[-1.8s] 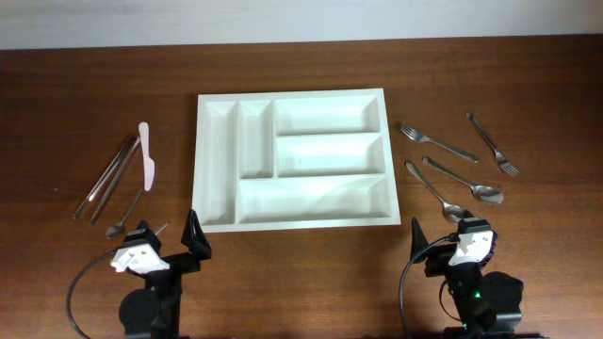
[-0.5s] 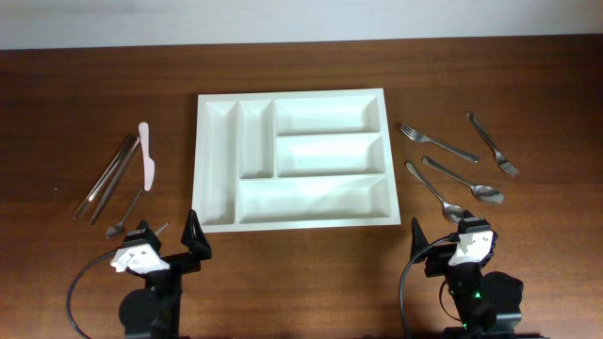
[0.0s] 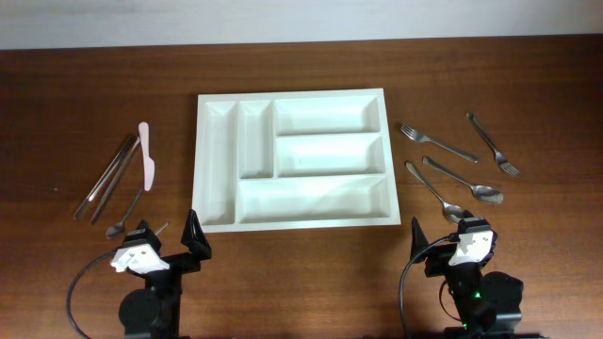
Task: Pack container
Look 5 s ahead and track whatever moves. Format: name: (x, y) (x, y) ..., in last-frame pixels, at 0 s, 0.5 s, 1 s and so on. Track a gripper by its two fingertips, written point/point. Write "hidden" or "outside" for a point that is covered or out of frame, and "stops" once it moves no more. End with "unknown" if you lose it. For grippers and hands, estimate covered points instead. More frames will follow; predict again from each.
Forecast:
robot's right gripper: (414, 219)/(462, 213) (416, 216)/(464, 210) (424, 212)/(470, 211) (442, 205)/(496, 209) (447, 208)/(507, 205) (449, 188)/(501, 208) (496, 186)/(531, 225) (486, 184)/(507, 221) (483, 186)/(502, 217) (482, 186)/(498, 212) (489, 185)/(499, 200)

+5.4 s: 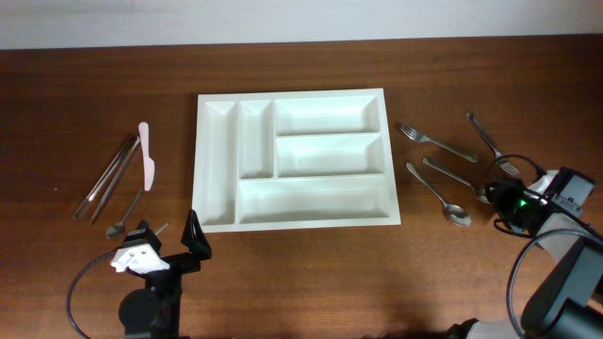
metal spoon: (464, 181) (460, 177) (457, 173) (441, 166) (407, 154) (373, 142) (360, 153) (343, 157) (328, 161) stops
robot's right gripper: (487, 188)/(497, 202) (488, 190)/(492, 197) (486, 191)/(486, 191) (483, 180)/(483, 180) (488, 148)/(488, 148) (409, 135)/(409, 135) (398, 144)/(398, 144) (369, 144)/(380, 145) (388, 153)/(422, 160) (445, 173)/(481, 188) (446, 199)/(482, 214)

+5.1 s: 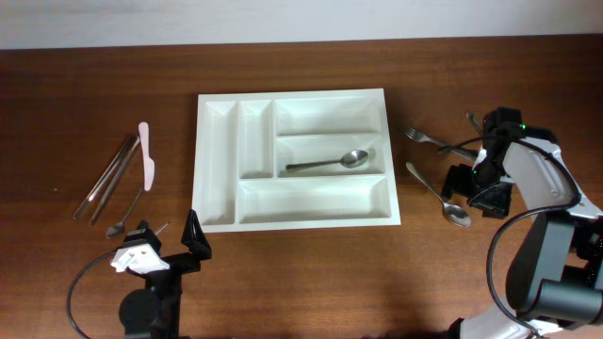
metal spoon: (439, 195) (439, 195) (439, 195) (446, 193) (452, 191) (456, 190) (455, 166) (421, 141) (354, 145) (333, 160) (328, 167)
robot's right gripper: (445, 199)/(481, 213) (434, 190)/(467, 193) (422, 200)/(451, 199) (428, 199)/(451, 200) (451, 201)/(459, 201) (454, 200)/(454, 200) (457, 174)/(457, 174) (425, 142)/(425, 142) (344, 156)/(344, 156) (345, 160)/(345, 160) (338, 173)/(343, 143)

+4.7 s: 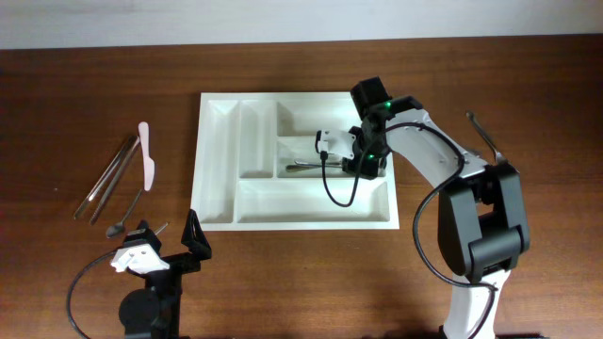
metal fork: (440, 141) hidden (440, 141) (440, 141) (440, 141) (440, 141) (440, 141) (440, 141) (440, 147) (439, 154) (439, 159)
robot's right gripper: (345, 169)/(345, 168) (331, 154)/(344, 118) (390, 105)/(428, 93) (455, 116)/(492, 138) (443, 100)/(466, 135) (435, 126)/(439, 159) (444, 120)/(444, 153) (439, 130)/(438, 159) (425, 147)/(426, 174) (437, 152)/(442, 176) (448, 155)/(455, 173)

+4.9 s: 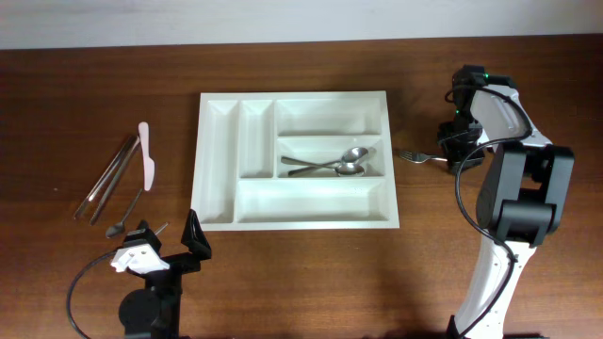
metal fork: (439, 159) (439, 159) (439, 159) (439, 159) (438, 158) (428, 140) (413, 111) (399, 83) (334, 112) (327, 122) (327, 123)
robot's right gripper: (448, 155)/(455, 173) (431, 144)/(439, 166) (416, 146)/(424, 165) (422, 147)/(430, 167) (434, 155)/(436, 160) (436, 156)/(436, 156) (439, 100)/(439, 100) (386, 80)/(386, 81) (330, 109)/(331, 109) (327, 92)/(334, 112) (375, 92)/(395, 107)

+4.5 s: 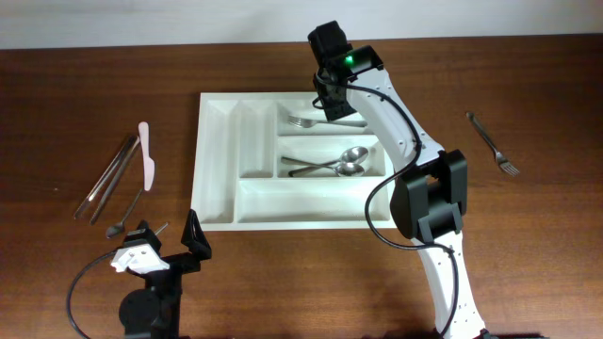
metal fork: (493, 144) (493, 144) (493, 144) (493, 144) (493, 144) (493, 144) (493, 144) (493, 144) (491, 145) (488, 148) (482, 152)
robot's right gripper: (327, 92)/(334, 112) (375, 92)/(395, 107) (473, 106)/(501, 117) (496, 107)/(515, 135) (479, 138)/(486, 165) (489, 134)/(493, 162) (492, 129)/(497, 158) (493, 129)/(498, 158) (489, 140)/(494, 168) (494, 150)/(503, 167) (489, 150)/(503, 170)

